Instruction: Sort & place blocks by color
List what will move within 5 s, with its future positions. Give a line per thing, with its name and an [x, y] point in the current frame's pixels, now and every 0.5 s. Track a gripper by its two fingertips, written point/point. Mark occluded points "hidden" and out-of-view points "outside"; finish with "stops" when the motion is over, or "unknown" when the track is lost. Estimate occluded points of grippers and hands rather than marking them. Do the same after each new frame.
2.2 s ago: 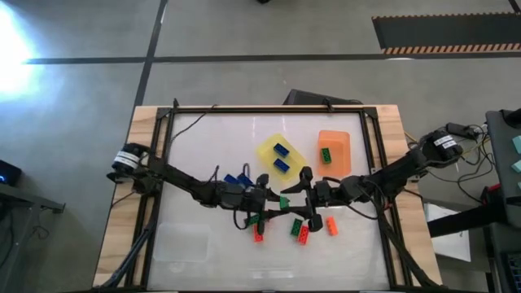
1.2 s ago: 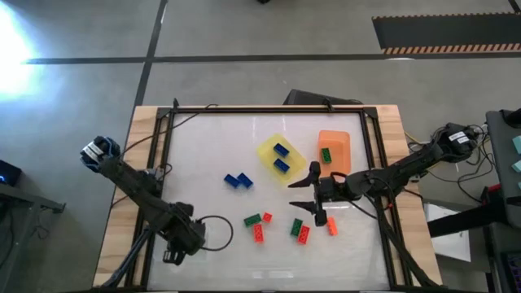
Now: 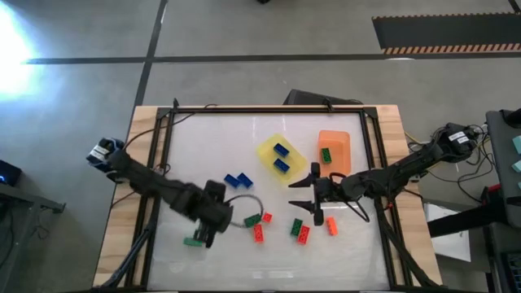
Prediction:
blue brick: [232, 181] [232, 181] [232, 181] [232, 181] hidden hidden [267, 193] [273, 195] [277, 191] stops
robot's left gripper: [224, 206]/[220, 221] [235, 176]/[231, 189] [236, 173]/[232, 185] [236, 175]/[233, 187] [235, 180]/[232, 186] [251, 176]/[250, 182] [273, 190]/[272, 199] [280, 191]/[279, 200] [280, 188]/[280, 197] [278, 179]/[279, 187] [280, 184]/[280, 193]
robot's right gripper: [288, 201]/[288, 187] [289, 202]/[289, 188] [289, 202]/[289, 188] [289, 202]/[289, 188] [289, 202]/[289, 189] [287, 206]/[286, 193] [278, 208]/[278, 194] [278, 205]/[278, 191] [277, 198]/[279, 184] [282, 196]/[284, 182] [281, 196]/[282, 181]

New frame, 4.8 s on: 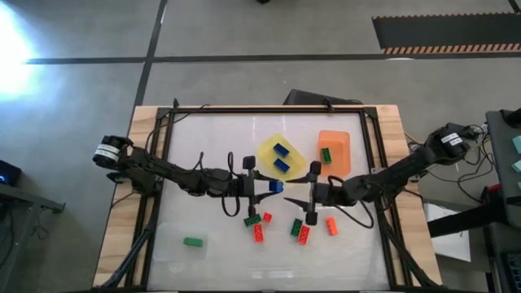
blue brick: [276, 186] [276, 190] [277, 193] [278, 193] [282, 185] [287, 171] hidden hidden hidden hidden hidden
robot's left gripper: [279, 182]/[279, 190] [280, 187]/[279, 196] [280, 188]/[279, 197] [279, 188]/[279, 198] [269, 169]/[271, 187] [249, 150]/[253, 168] [239, 146]/[245, 163] stops
robot's right gripper: [283, 196]/[285, 182] [276, 199]/[278, 184] [273, 197]/[274, 187] [275, 196]/[276, 188] [277, 190]/[278, 182] [283, 164]/[286, 158] [281, 150]/[285, 146] [278, 155]/[282, 150] [277, 157]/[282, 150] [272, 159]/[278, 151] [255, 168]/[260, 160]

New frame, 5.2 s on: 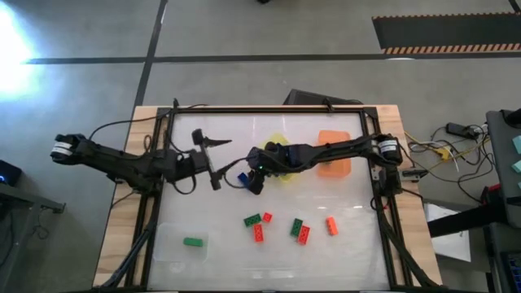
robot's left gripper: [231, 141]/[238, 159] [217, 137]/[224, 155] stops
robot's right gripper: [248, 173]/[253, 165] [240, 179]/[245, 171] [242, 178]/[247, 170] [242, 182]/[247, 174] [242, 183]/[245, 178] [241, 181]/[244, 176] [258, 170]/[261, 164] [277, 152]/[280, 146] stops

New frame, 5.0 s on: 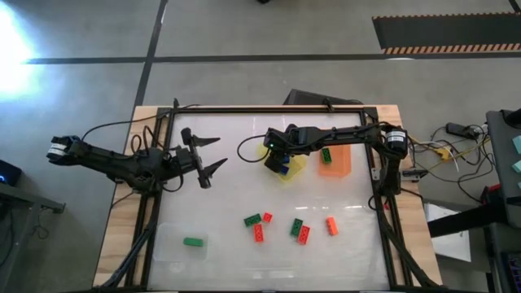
green brick: [252, 220] [252, 220] [252, 220] [252, 220] [252, 220] [252, 220] [252, 220] [253, 219] [256, 215] [271, 210] [279, 208]
robot's left gripper: [220, 138]/[226, 156] [220, 139]/[226, 156] [227, 144]/[233, 161] [250, 169]/[253, 186] [258, 196]/[258, 213] [255, 212]/[255, 228] [251, 213]/[252, 228] [249, 213]/[250, 224] [252, 211]/[252, 217] [275, 202]/[275, 211] [280, 201]/[280, 210]
robot's right gripper: [274, 151]/[278, 145] [273, 152]/[279, 145] [283, 179]/[287, 169] [297, 212]/[298, 201] [300, 216]/[300, 205] [300, 217]/[300, 206] [300, 218]/[300, 207] [299, 216]/[300, 204] [292, 220]/[292, 208] [283, 213]/[284, 200] [282, 210]/[282, 197]

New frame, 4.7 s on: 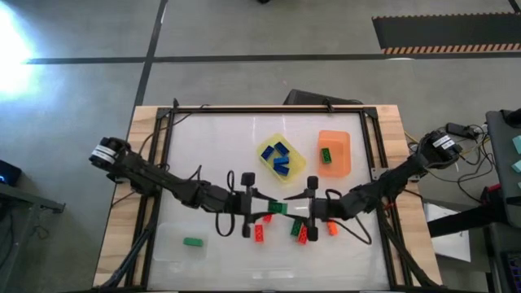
green brick: [278, 208] [279, 208] [280, 203] [280, 203] [280, 203] hidden hidden hidden [337, 158] [338, 160] [339, 164]
robot's left gripper: [277, 201]/[277, 210] [280, 201]/[280, 210] [281, 197]/[281, 206] [281, 197]/[281, 206] [279, 191]/[280, 209] [273, 185]/[276, 202] stops
robot's right gripper: [283, 213]/[283, 199] [281, 212]/[281, 198] [280, 211]/[280, 197] [279, 206]/[279, 198] [279, 201]/[280, 193] [305, 154]/[309, 148] [328, 144]/[333, 141] [326, 146]/[335, 141] [327, 143]/[336, 139] [328, 140]/[336, 137] [329, 148]/[330, 147]

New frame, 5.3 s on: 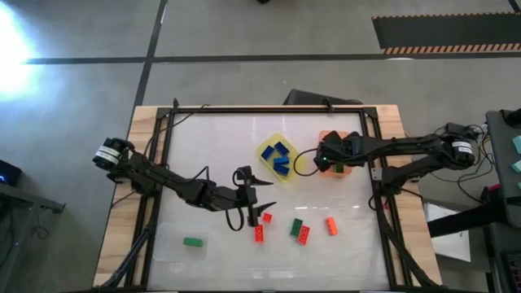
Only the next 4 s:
robot's left gripper: [273, 184]/[276, 200] [272, 186]/[275, 202] [269, 188]/[271, 204] [269, 188]/[271, 204] [269, 188]/[271, 204] [269, 188]/[271, 204] [269, 188]/[271, 203] [229, 217]/[228, 233] [192, 240]/[191, 252]
robot's right gripper: [330, 148]/[331, 148] [320, 167]/[320, 167] [310, 211]/[310, 211] [317, 227]/[317, 227] [322, 233]/[323, 226] [333, 226]/[339, 219] [338, 225]/[345, 218] [331, 201]/[336, 192] [320, 200]/[324, 189]

